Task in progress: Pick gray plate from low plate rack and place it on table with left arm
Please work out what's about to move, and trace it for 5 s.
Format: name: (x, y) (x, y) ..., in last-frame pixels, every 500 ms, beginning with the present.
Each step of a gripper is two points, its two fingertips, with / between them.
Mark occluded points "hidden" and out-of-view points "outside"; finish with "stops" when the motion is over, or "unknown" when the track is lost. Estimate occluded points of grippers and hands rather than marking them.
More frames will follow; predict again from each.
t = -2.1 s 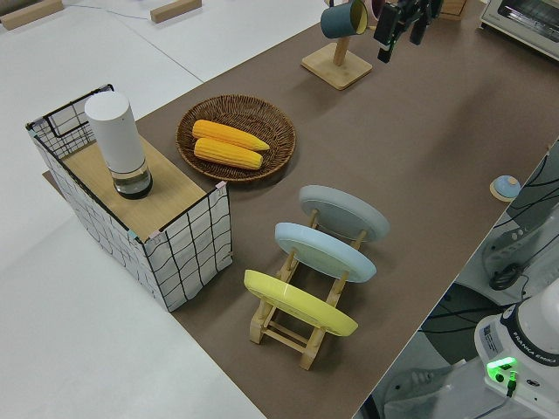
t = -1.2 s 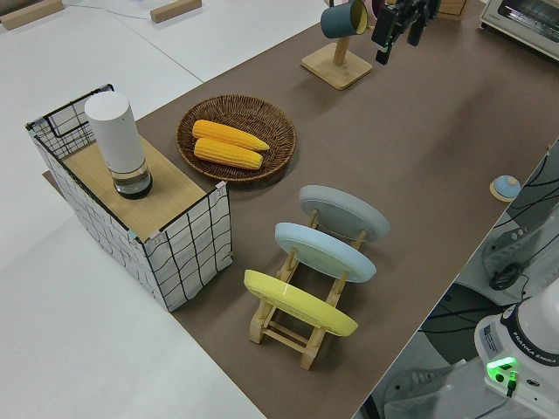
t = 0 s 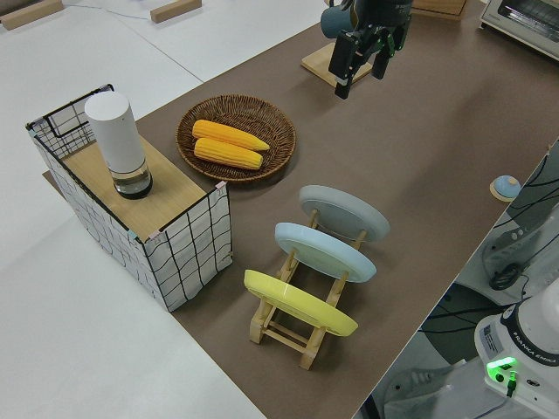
gray plate: (344, 214) (344, 214) (344, 214) (344, 214) (345, 213) (345, 211) (346, 209) (350, 199) (353, 189) (370, 165) (392, 135)
robot's left gripper: (375, 76)/(342, 93) (370, 108)/(337, 127) (370, 144)/(338, 164) (354, 177)/(324, 198) (350, 197)/(320, 219) (347, 200)/(322, 218) (336, 209)/(333, 211) (336, 207)/(333, 209) (340, 191)/(337, 193) (353, 152)/(351, 154) (383, 118)/(381, 120)

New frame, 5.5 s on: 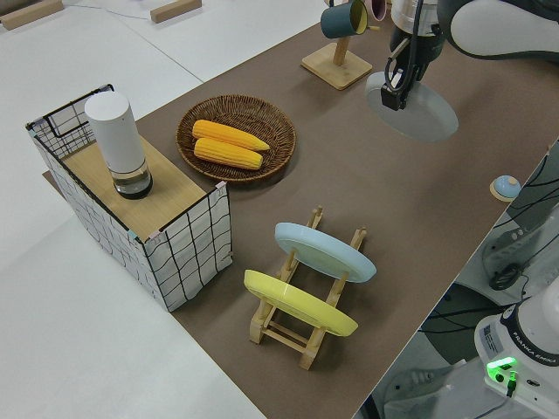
gray plate: (412, 107) hidden hidden hidden hidden hidden hidden (388, 178) stops
robot's left gripper: (399, 106)/(396, 108) (405, 105)/(403, 108) (400, 128)/(398, 131) (397, 144)/(395, 147) (399, 162)/(397, 164) (395, 172)/(393, 175) (400, 164)/(385, 181) (403, 153)/(377, 183) (392, 133)/(366, 163) (388, 111)/(362, 142) (392, 79)/(368, 109)

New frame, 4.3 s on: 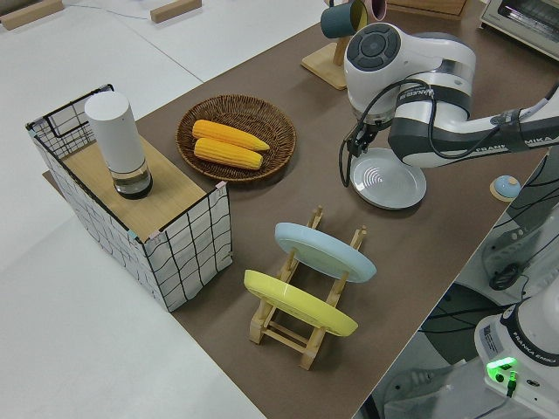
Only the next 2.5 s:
robot's left gripper: (389, 117)/(363, 148) (390, 89)/(365, 119) (395, 69)/(370, 96) (396, 65)/(370, 90) (399, 69)/(370, 86) (402, 68)/(373, 83)

